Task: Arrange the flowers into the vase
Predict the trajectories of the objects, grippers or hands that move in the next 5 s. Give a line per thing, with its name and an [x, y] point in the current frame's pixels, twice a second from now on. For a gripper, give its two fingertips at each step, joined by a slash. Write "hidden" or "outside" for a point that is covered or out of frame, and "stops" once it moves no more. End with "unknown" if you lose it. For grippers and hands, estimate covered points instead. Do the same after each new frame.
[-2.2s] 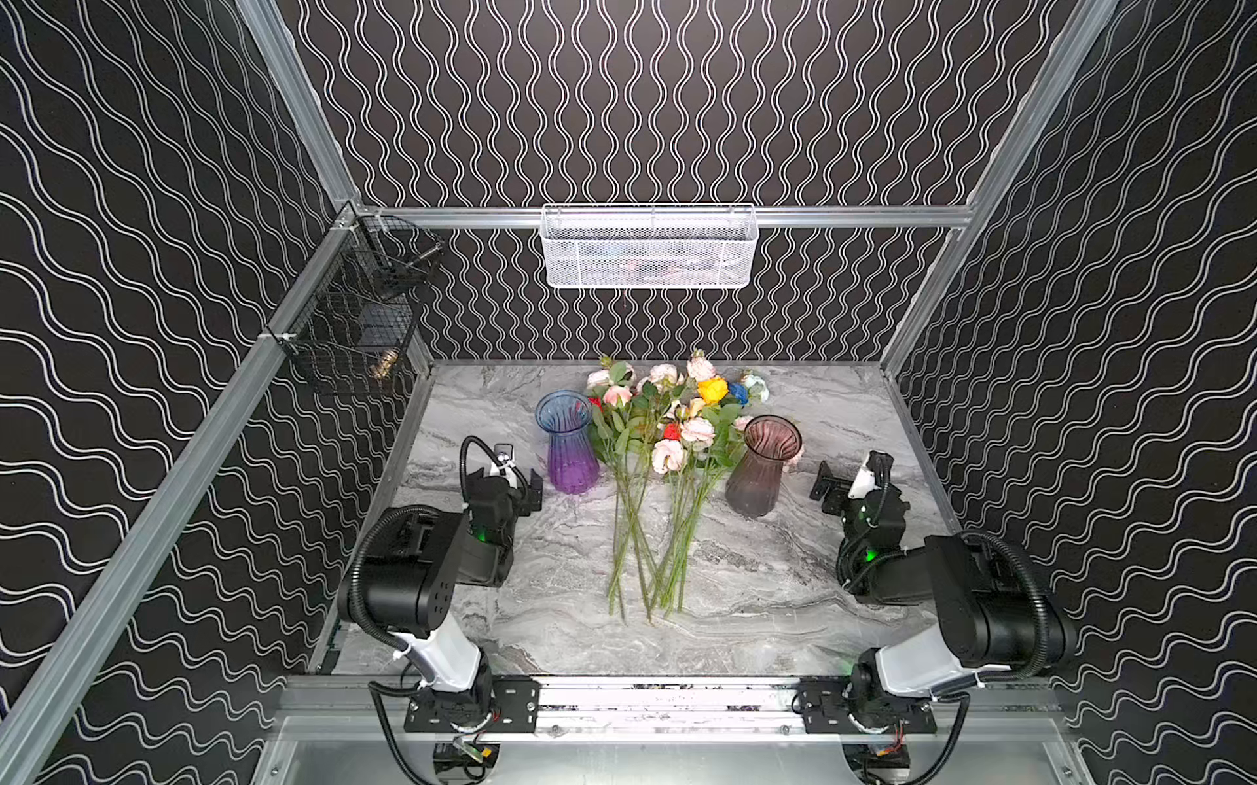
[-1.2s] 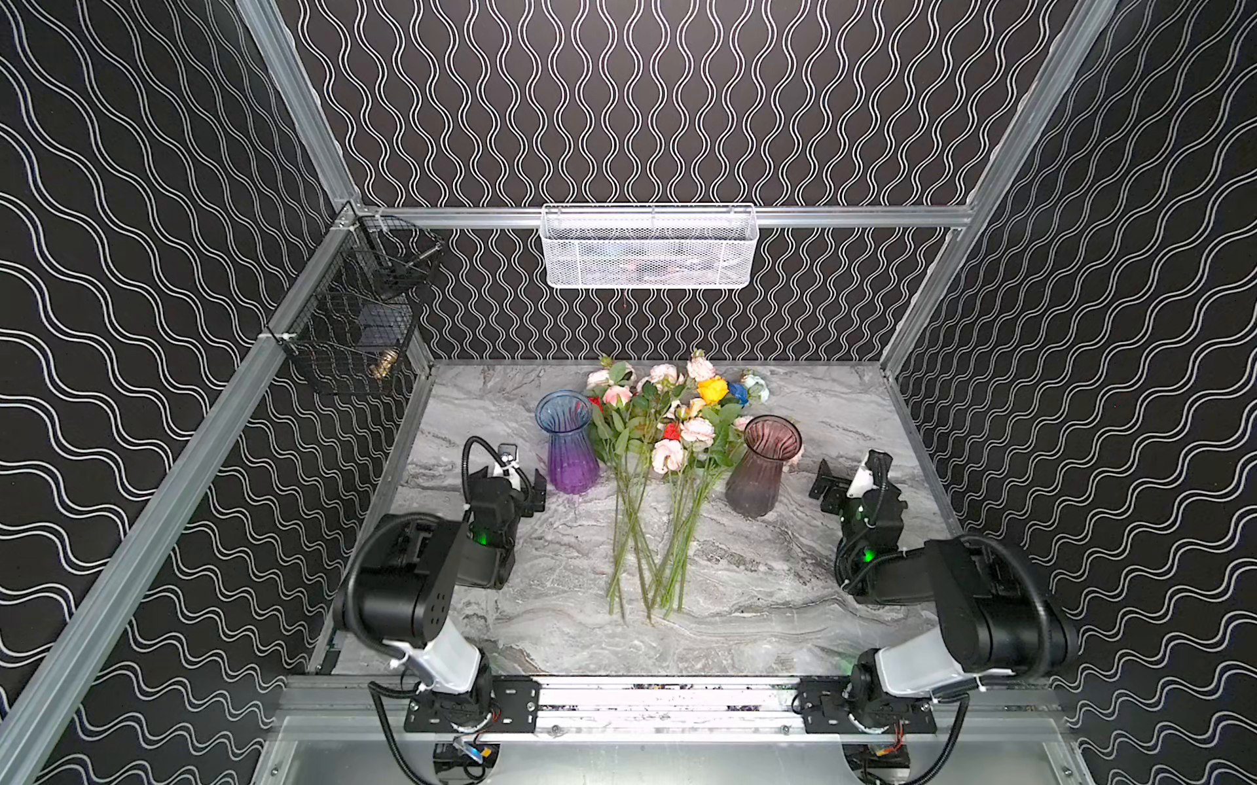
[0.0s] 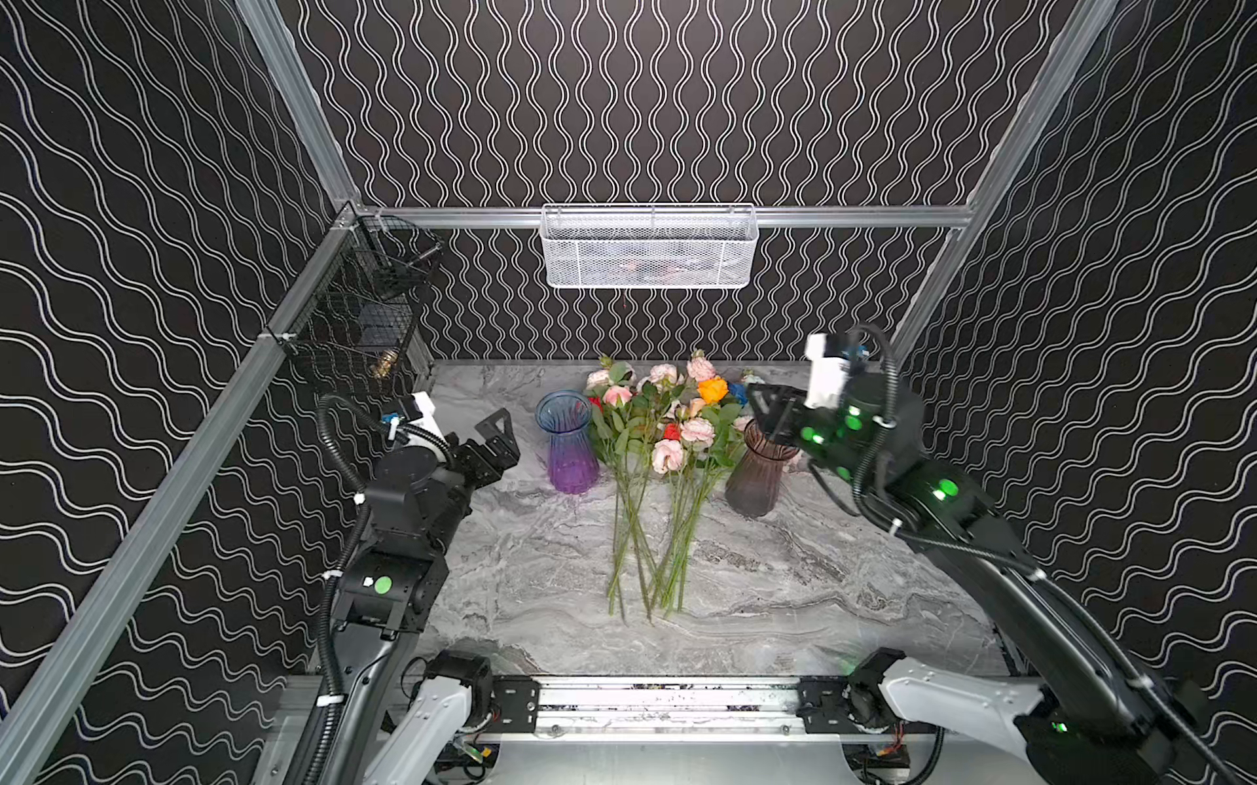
pink peony spray with leaves and bud: [664, 436] [664, 436] [664, 436] [662, 434] [660, 423] [656, 409] [674, 342] [797, 246] [926, 148] [852, 235] [832, 304]
robot's left gripper: [458, 436]/[505, 413] [486, 495]/[526, 469] [510, 518]/[545, 490] [520, 518]/[553, 491] [520, 518]/[552, 490] [519, 516]/[552, 489] [513, 504]/[547, 477] [536, 483]/[564, 464] [598, 476]/[629, 474] [627, 487]/[660, 486] [631, 491]/[665, 491]
robot's right gripper: [745, 386]/[760, 388] [642, 428]/[657, 426] [628, 460]/[639, 460] [632, 462]/[640, 463] [632, 463]/[633, 463] [638, 456]/[638, 456] [664, 421]/[665, 421] [715, 329]/[717, 329] [831, 269]/[833, 269] [798, 344]/[799, 344] [785, 378]/[794, 379]

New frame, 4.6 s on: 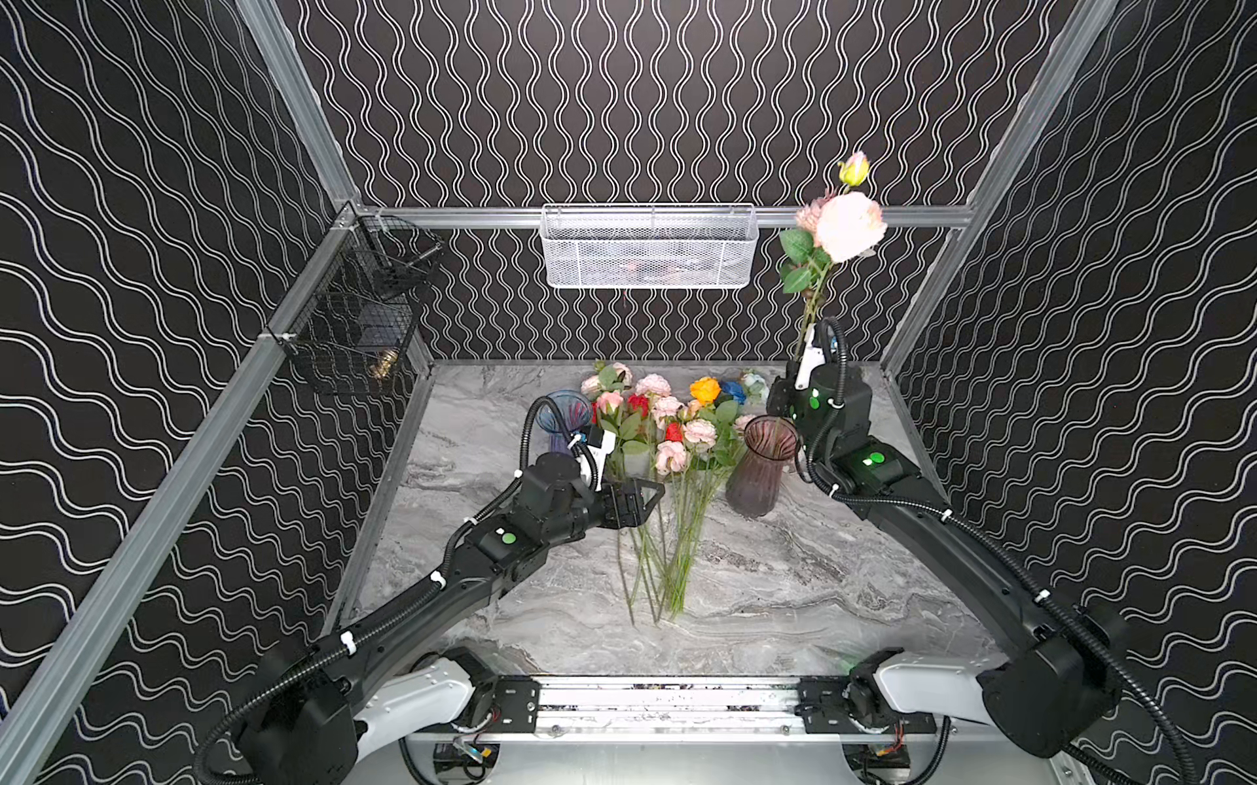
pink peony spray with leaves and bud: [823, 265] [835, 318] [835, 314] [807, 300] stops
pale pink two-bloom peony spray: [658, 444] [658, 444] [658, 444] [658, 444] [658, 444] [662, 441] [666, 438] [670, 436] [671, 424] [671, 412] [667, 384]
robot's left gripper: [629, 488]/[663, 488] [632, 491]/[666, 491] [632, 493]/[667, 493] [640, 496]/[662, 496] [634, 503]/[654, 505] [650, 493]/[652, 493] [636, 485]/[664, 487] [648, 470]/[666, 473] [650, 468]/[656, 469] [651, 454]/[652, 455] [657, 428]/[659, 429]
robot's right gripper: [791, 363]/[792, 364] [786, 378]/[798, 379] [787, 378]/[803, 380] [752, 397]/[767, 396] [745, 413]/[759, 413] [751, 421]/[765, 421] [750, 425]/[765, 424] [745, 430]/[759, 429] [749, 430]/[763, 429] [752, 425]/[767, 424] [739, 428]/[757, 426]

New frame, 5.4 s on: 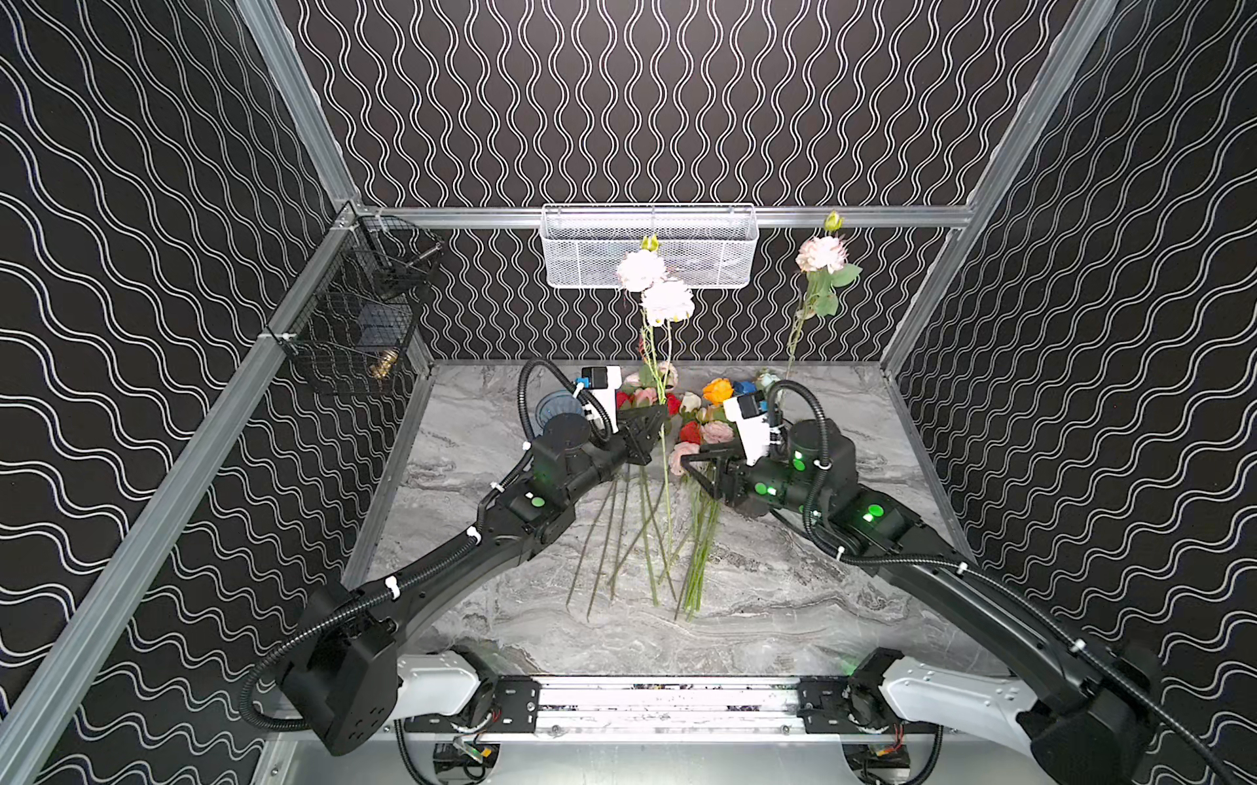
pale pink two-bloom peony spray: [658, 343] [656, 341] [678, 311] [701, 281] [811, 204] [812, 254] [795, 303] [786, 332] stops
robot's left gripper: [662, 407]/[663, 407] [663, 412]/[663, 412] [659, 412]/[660, 412] [626, 420]/[651, 425] [627, 446]/[653, 448] [632, 461]/[659, 460] [635, 468]/[662, 467] [634, 469]/[661, 467] [643, 480]/[666, 477] [604, 486]/[627, 489] [595, 501]/[607, 504]
robot's right gripper: [681, 459]/[698, 449] [660, 444]/[666, 440] [657, 441]/[657, 441] [702, 400]/[703, 400] [801, 314]/[802, 314] [786, 373]/[788, 373] [784, 392]/[787, 392] [783, 394]/[794, 394] [785, 392]/[800, 392] [775, 403]/[789, 402] [772, 405]/[785, 405]

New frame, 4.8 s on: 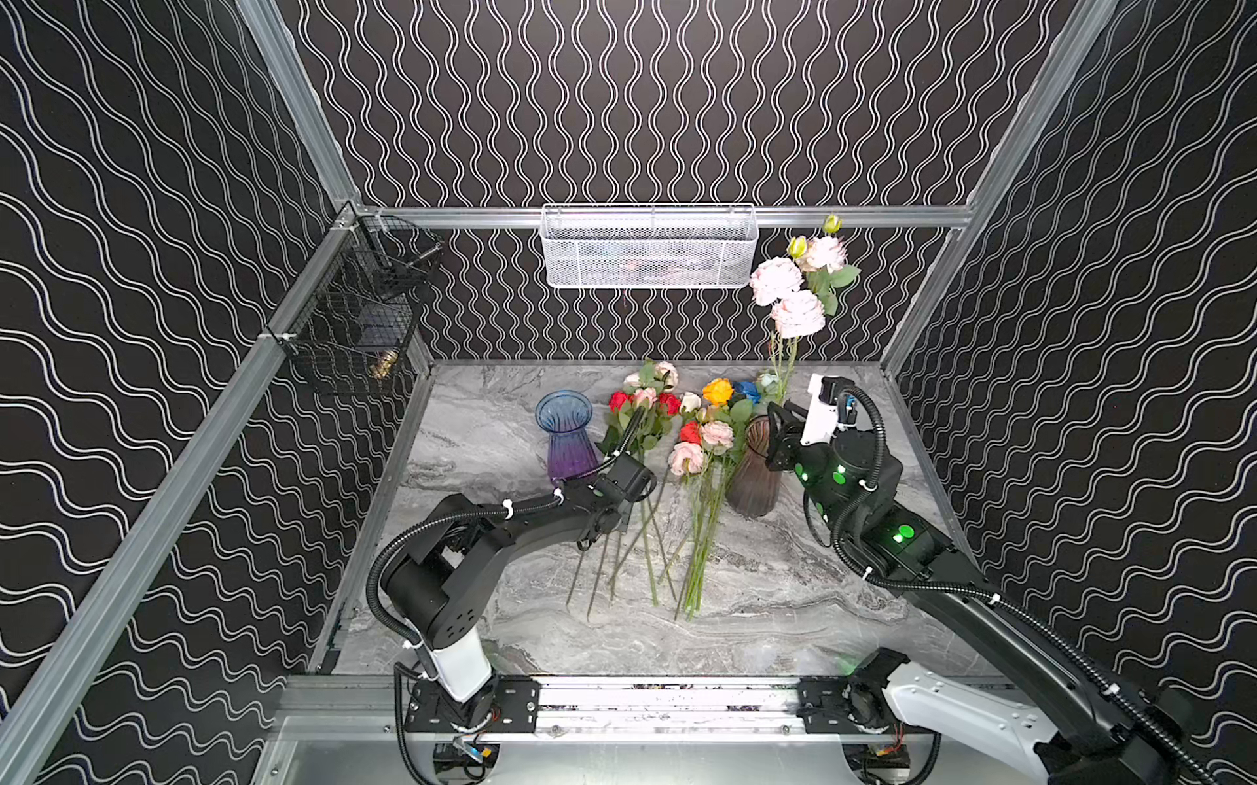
pink rose with leafy stem: [626, 463] [626, 462] [621, 459] [634, 428] [666, 379] [670, 367] [664, 359] [803, 237] [843, 218] [795, 288] [774, 330]
robot's left gripper: [593, 499]/[609, 503] [594, 505]/[605, 507] [606, 505]/[607, 505] [625, 486]/[626, 487] [661, 473]/[661, 474] [669, 466]/[670, 467] [653, 463]/[677, 476] [602, 474]/[634, 476] [606, 475]/[638, 476] [610, 479]/[642, 481] [616, 485]/[648, 487]
robot's right gripper: [771, 404]/[785, 404] [773, 406]/[786, 405] [775, 406]/[788, 406] [776, 407]/[790, 406] [697, 419]/[715, 411] [660, 433]/[668, 429] [661, 428]/[661, 427] [764, 326]/[765, 326] [825, 300]/[827, 300] [792, 356]/[794, 356] [777, 370]/[805, 369]

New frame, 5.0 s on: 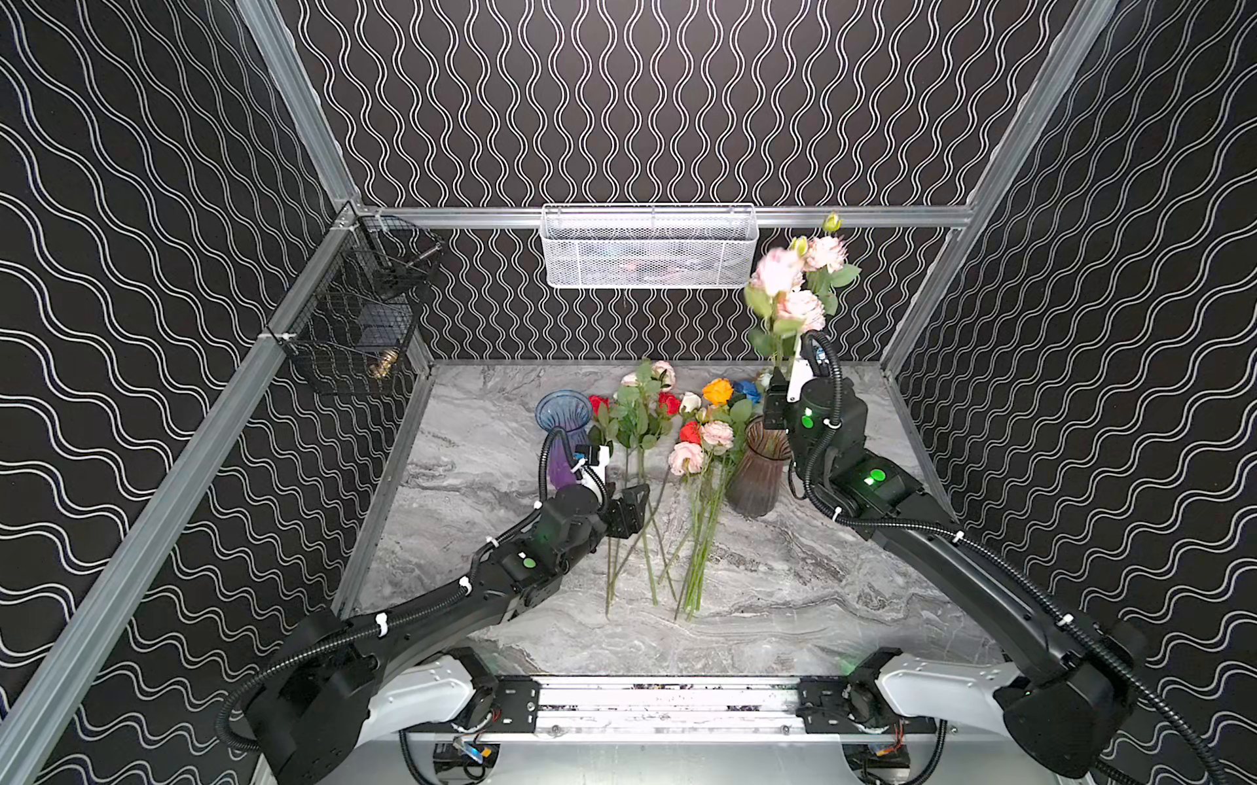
pink rose with leafy stem: [774, 330] [758, 353] stops
white rose with leafy stem: [628, 459] [628, 459] [628, 459] [627, 459] [631, 439] [644, 404] [660, 371] [664, 353] [690, 327] [824, 259] [867, 233]
robot's left gripper: [616, 485]/[648, 487] [622, 480]/[654, 481] [636, 487]/[653, 488] [614, 504]/[624, 506] [625, 487]/[627, 487] [633, 466]/[635, 466] [654, 466]/[655, 467] [661, 461]/[662, 462] [637, 458]/[662, 471] [612, 468]/[641, 474] [612, 472]/[640, 475]
robot's right gripper: [777, 370]/[805, 369] [780, 375]/[816, 374] [771, 401]/[790, 400] [759, 406]/[775, 404] [760, 410]/[776, 408] [758, 411]/[777, 409] [696, 418]/[716, 410] [645, 422]/[654, 417] [659, 409]/[660, 408] [775, 341]/[777, 340] [812, 306]/[814, 306]

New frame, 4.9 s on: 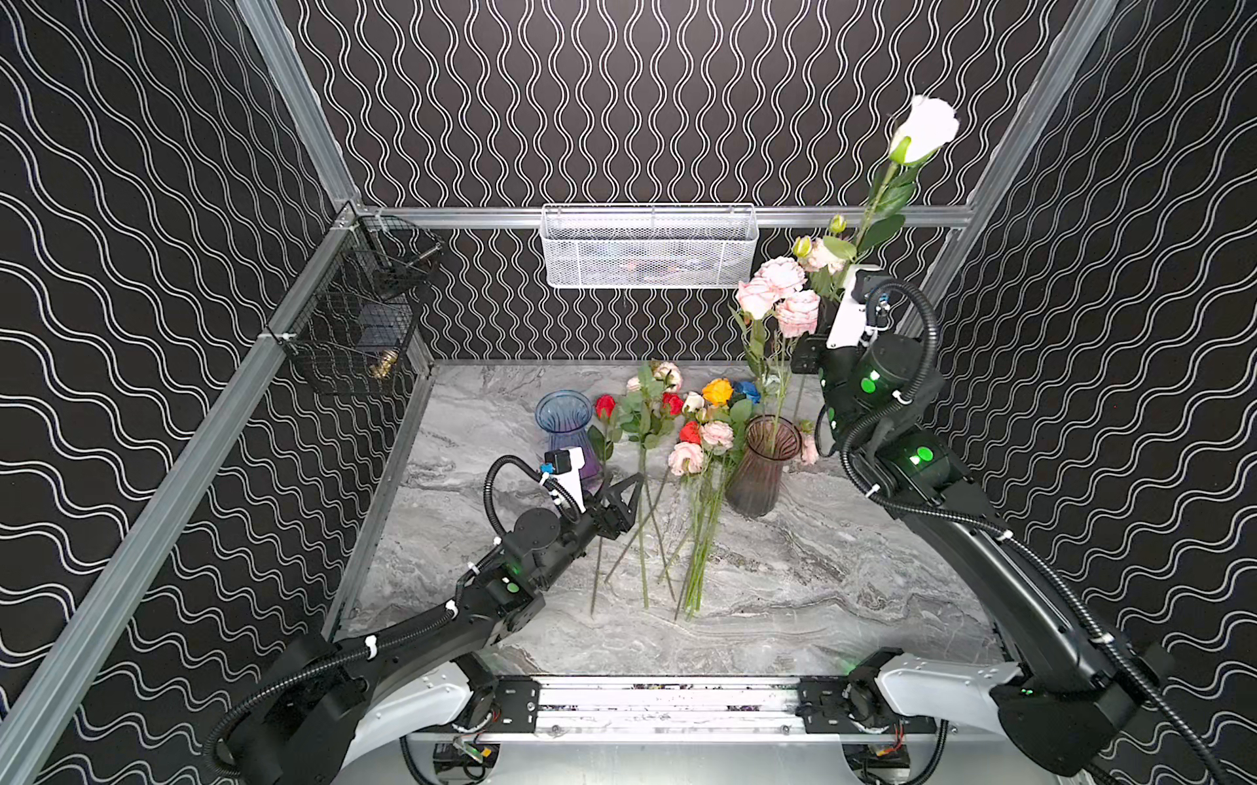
white rose with leafy stem: [878, 214] [825, 311] [799, 355] stops
small white flower on thin stem: [664, 479] [664, 479] [664, 479] [664, 479] [664, 479] [664, 479] [664, 480] [654, 464] [641, 429] [633, 397] [624, 366]
robot's left gripper: [612, 473]/[640, 476] [611, 478]/[639, 479] [616, 484]/[646, 484] [583, 506]/[617, 502] [578, 518]/[614, 515] [604, 522]/[631, 526] [640, 523]/[650, 527] [642, 518]/[642, 518] [632, 502]/[633, 502] [635, 492]/[635, 493] [638, 487]/[638, 487]
robot's right gripper: [823, 300]/[824, 300] [787, 358]/[797, 358] [772, 384]/[805, 383] [786, 392]/[823, 392] [769, 393]/[810, 392] [762, 407]/[799, 404] [758, 412]/[794, 408] [756, 410]/[790, 406] [750, 406]/[784, 401] [675, 404]/[706, 390] [632, 404]/[648, 397]

